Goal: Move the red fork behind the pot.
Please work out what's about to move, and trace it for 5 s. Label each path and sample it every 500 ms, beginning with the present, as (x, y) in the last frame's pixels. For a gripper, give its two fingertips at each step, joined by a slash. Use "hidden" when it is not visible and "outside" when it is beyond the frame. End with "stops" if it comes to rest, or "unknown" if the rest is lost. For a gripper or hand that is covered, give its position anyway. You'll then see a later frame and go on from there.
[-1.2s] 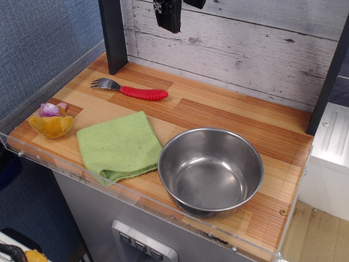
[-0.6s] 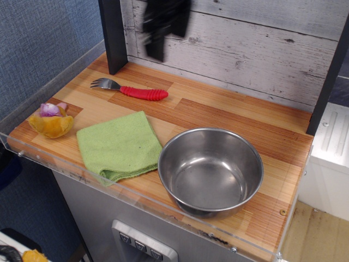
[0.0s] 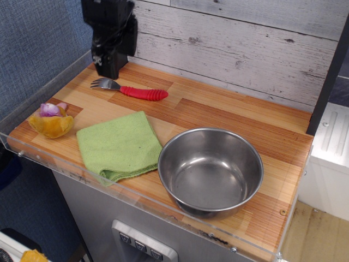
fork with red handle: (130, 91) (130, 91) (130, 91) (130, 90) (131, 84) (132, 76) (142, 52) (167, 41) (201, 52) (223, 78) (240, 103)
black robot gripper: (111, 77)/(130, 55) (119, 87)/(136, 66) (126, 96)/(140, 78) (134, 99)/(145, 84) (138, 92)/(144, 83) (139, 84)/(146, 74) (149, 60)/(156, 50) (174, 50)/(180, 40) (206, 64)/(212, 53) (227, 90)/(234, 79) (243, 114)/(250, 104)

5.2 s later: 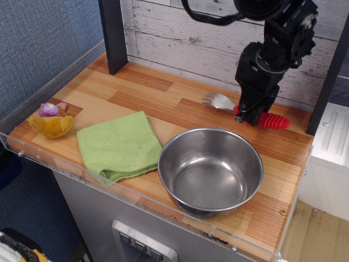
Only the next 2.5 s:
fork with red handle: (246, 112) (249, 117) (250, 120) stops
black robot gripper: (249, 124)/(256, 114) (251, 128)/(257, 117) (247, 123)/(257, 110) (238, 104)/(252, 85) (228, 85)/(247, 61) (220, 69)/(244, 41)

